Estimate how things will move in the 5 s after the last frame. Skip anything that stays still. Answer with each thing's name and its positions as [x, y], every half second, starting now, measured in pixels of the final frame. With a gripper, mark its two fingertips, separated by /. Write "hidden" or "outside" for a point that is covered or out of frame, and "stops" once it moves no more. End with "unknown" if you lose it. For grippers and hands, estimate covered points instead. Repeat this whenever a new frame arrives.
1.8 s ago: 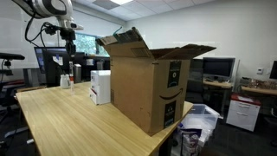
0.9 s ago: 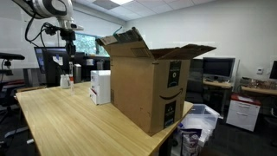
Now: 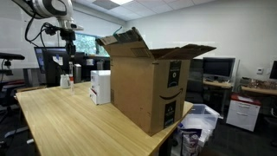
black-capped marker: [71, 68] [71, 68] [71, 68] [71, 68] [71, 68] [69, 68] [68, 71] [70, 75] [73, 81] [76, 86] [76, 87]
red-capped marker: [72, 85] [72, 85] [72, 85] [72, 85] [72, 85] [71, 86] [70, 90] [70, 93] stops
gripper: [73, 61]/[72, 61] [73, 61]/[72, 61] [73, 61]/[73, 61] [74, 61]/[73, 61] [74, 61]/[73, 61] [72, 61]/[71, 61] [70, 64]/[69, 63] [71, 68]/[70, 68] [75, 75]/[74, 74] [78, 79]/[77, 79] [78, 80]/[75, 79]

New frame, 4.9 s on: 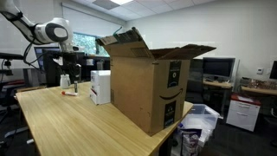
gripper: [78, 80]/[75, 79] [78, 76]/[73, 74] [76, 67]/[69, 65] [72, 64]/[64, 63] [67, 65]/[57, 64] [65, 66]/[53, 65] [67, 69]/[55, 69] [68, 71]/[55, 71] [66, 72]/[57, 72] [63, 73]/[61, 73] [64, 70]/[63, 70]

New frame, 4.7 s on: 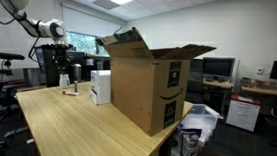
beige pen: [64, 78] [67, 74] [69, 70] [71, 66] [72, 62] [75, 67] [75, 74] [73, 81] [73, 83] [73, 84] [76, 86]
gripper: [63, 72]/[62, 72] [66, 67]/[65, 67] [69, 62]/[69, 62] [71, 59]/[70, 59] [72, 55]/[71, 55] [78, 60]/[78, 60] [77, 69]/[77, 69] [77, 75]/[76, 75] [76, 76]/[75, 76] [74, 77]/[73, 77] [74, 77]/[72, 76]

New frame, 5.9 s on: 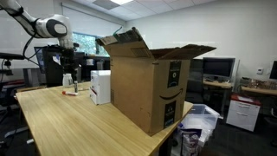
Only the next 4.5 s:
dark pen: [67, 78] [67, 78] [67, 78] [67, 78] [67, 78] [67, 78] [67, 78] [67, 76] [69, 71] [72, 65]
gripper: [75, 74]/[67, 72] [73, 68]/[64, 66] [68, 71]/[58, 69] [67, 73]/[56, 72] [69, 74]/[59, 72] [69, 74]/[64, 73] [67, 74]/[66, 74] [68, 72]/[67, 72] [68, 67]/[67, 67] [72, 59]/[70, 60]

